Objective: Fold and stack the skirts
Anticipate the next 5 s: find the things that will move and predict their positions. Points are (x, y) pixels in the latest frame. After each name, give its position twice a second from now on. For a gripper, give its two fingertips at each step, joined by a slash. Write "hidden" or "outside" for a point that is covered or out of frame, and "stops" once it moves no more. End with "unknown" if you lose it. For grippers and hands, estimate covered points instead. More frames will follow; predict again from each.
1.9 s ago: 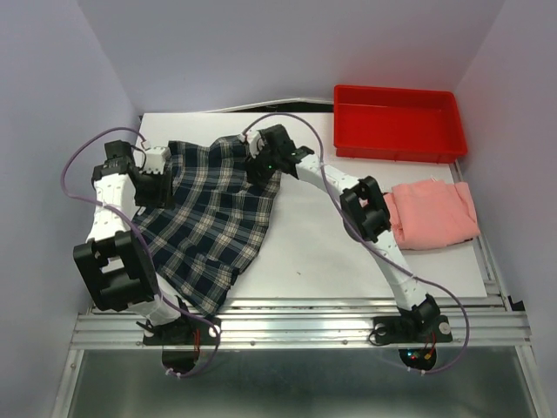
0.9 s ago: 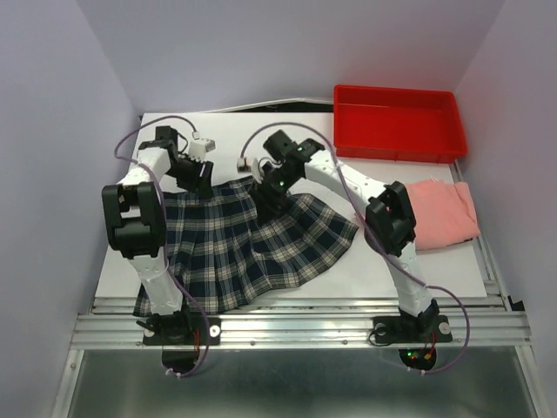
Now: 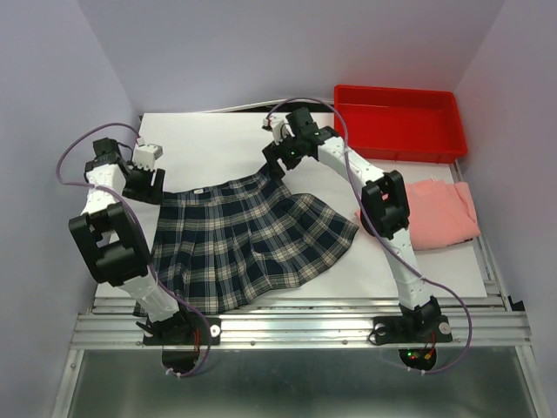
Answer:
dark plaid skirt: (243, 241) (243, 241) (243, 239) (245, 227) (244, 181) (244, 167) (246, 190) (247, 202) (246, 203) (236, 210) (229, 212)
robot's left gripper: (146, 197)/(164, 201) (151, 200)/(166, 206) (159, 200)/(169, 203) (163, 188)/(163, 188) (142, 130)/(142, 130) (150, 148)/(150, 148) (172, 149)/(172, 150) (142, 144)/(166, 144) (175, 212)/(185, 214) (191, 180)/(196, 181) (197, 155)/(213, 164)
robot's right gripper: (270, 176)/(282, 163) (271, 175)/(278, 165) (272, 173)/(273, 172) (283, 155)/(283, 154) (308, 102)/(308, 102) (339, 117)/(339, 117) (309, 134)/(310, 134) (308, 143)/(320, 137) (319, 208)/(324, 204) (287, 262)/(290, 255) (310, 156)/(318, 150)

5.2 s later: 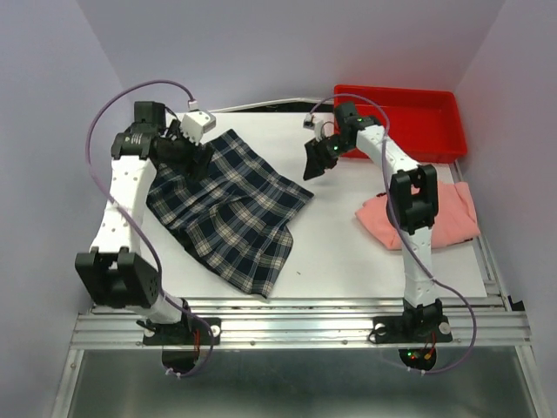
dark plaid skirt: (226, 212) (226, 212) (224, 214) (220, 219) (220, 219) (222, 219) (233, 205) (242, 177) (246, 169) stops
robot's left gripper: (189, 159)/(209, 175) (195, 200)/(208, 214) (194, 230)/(194, 230) (201, 192)/(213, 208) (223, 212)/(233, 231) (239, 240)/(246, 262) (244, 242)/(251, 259) (217, 191)/(229, 205) (203, 182)/(215, 207) (205, 208)/(214, 231) (192, 209)/(192, 209)
robot's right gripper: (304, 178)/(312, 172) (296, 187)/(304, 180) (296, 196)/(303, 190) (296, 193)/(304, 185) (287, 211)/(292, 203) (294, 211)/(300, 206) (300, 215)/(306, 211) (295, 211)/(301, 208) (294, 203)/(301, 197) (292, 207)/(299, 201) (297, 209)/(301, 203)

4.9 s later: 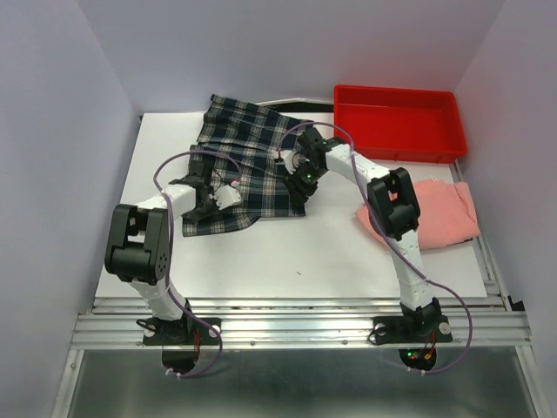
dark plaid skirt: (246, 167) (244, 165) (245, 168) (244, 167) (252, 216) (252, 216) (252, 216) (261, 231) (265, 239) stops
robot's left gripper: (196, 214)/(196, 214) (178, 194)/(182, 206) (190, 172)/(199, 185) (209, 190)/(211, 193) (200, 235)/(204, 244) (207, 131)/(221, 150) (219, 198)/(224, 207) (242, 235)/(243, 243) (222, 118)/(234, 138) (222, 151)/(235, 167) (218, 168)/(228, 184)
robot's right gripper: (297, 209)/(301, 203) (293, 209)/(296, 202) (285, 188)/(292, 176) (284, 193)/(290, 182) (296, 248)/(297, 236) (294, 161)/(306, 149) (287, 180)/(298, 170) (274, 183)/(282, 169) (272, 188)/(279, 168) (295, 174)/(306, 154) (299, 177)/(304, 165)

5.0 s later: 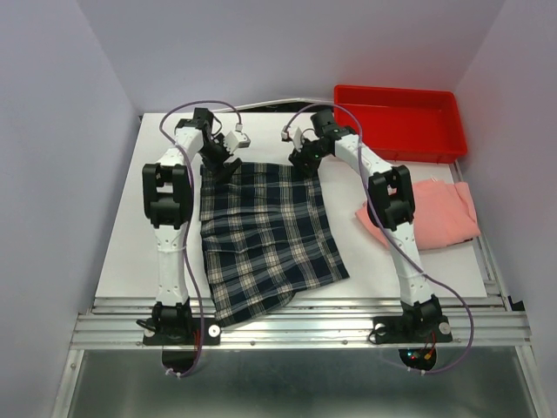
dark plaid skirt: (265, 239) (259, 225) (249, 188) (251, 206) (254, 221) (255, 222) (254, 223) (260, 203) (263, 192) stops
robot's left gripper: (218, 168)/(228, 185) (221, 165)/(221, 165) (210, 117)/(210, 117) (207, 172)/(207, 172) (193, 203)/(206, 232) (209, 197)/(215, 209) (228, 216)/(231, 225) (227, 184)/(232, 190) (196, 139)/(211, 141) (231, 201)/(233, 200) (208, 189)/(220, 177)
robot's right gripper: (299, 177)/(304, 165) (299, 169)/(299, 169) (295, 125)/(295, 124) (301, 155)/(301, 155) (310, 217)/(314, 191) (287, 190)/(293, 177) (293, 199)/(301, 193) (299, 226)/(305, 221) (278, 200)/(287, 194) (254, 184)/(267, 180) (251, 191)/(265, 188)

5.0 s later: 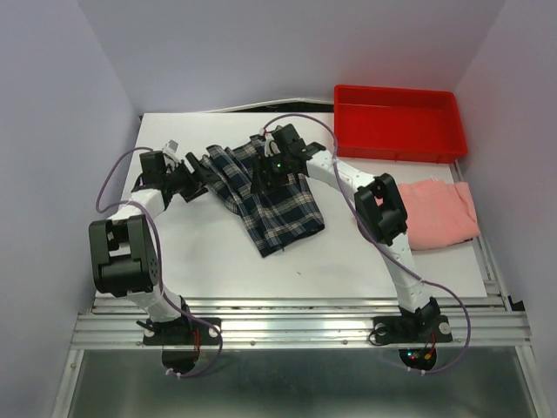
dark plaid skirt: (265, 192) (267, 192) (266, 192) (266, 192) (261, 191) (258, 189) (261, 188) (260, 187) (253, 190) stops
robot's left gripper: (208, 189)/(220, 177) (228, 184)/(228, 184) (218, 183)/(221, 177) (235, 186)/(235, 186) (221, 187)/(226, 180) (205, 189)/(213, 183) (255, 190)/(259, 192) (234, 216)/(234, 216) (212, 177)/(226, 190) (214, 204)/(220, 232) (220, 230)/(217, 256)
robot's right gripper: (251, 191)/(265, 188) (251, 196)/(260, 194) (246, 196)/(259, 193) (248, 193)/(249, 193) (240, 197)/(240, 197) (226, 195)/(239, 200) (275, 149)/(285, 146) (279, 203)/(286, 203) (272, 221)/(278, 221) (268, 212)/(276, 212) (249, 235)/(255, 234)

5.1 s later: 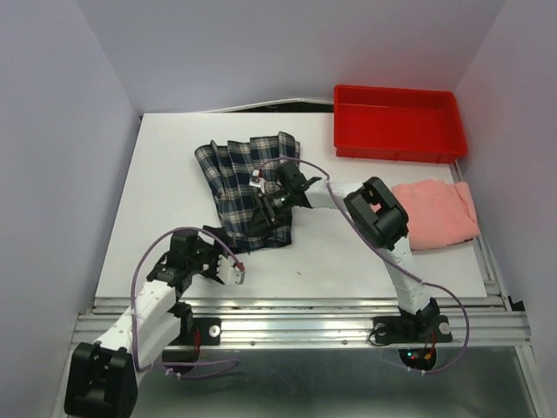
dark plaid skirt: (251, 190) (252, 190) (254, 189) (254, 192) (260, 205) (271, 218) (267, 221) (263, 224) stops
robot's left gripper: (223, 231)/(218, 256) (248, 229)/(243, 252) (247, 237)/(247, 240) (249, 243)/(248, 246) (253, 248)/(252, 251) (257, 255)/(255, 259) (266, 224)/(265, 227) (258, 202)/(258, 204) (257, 201)/(258, 203) (253, 199)/(256, 207) (245, 172)/(250, 185)
robot's right gripper: (248, 235)/(254, 235) (248, 234)/(253, 235) (250, 232)/(253, 235) (254, 206)/(259, 212) (263, 172)/(270, 172) (264, 159)/(273, 153) (260, 199)/(261, 198) (259, 206)/(261, 205) (259, 206)/(261, 205) (266, 165)/(270, 164) (264, 188)/(265, 188)

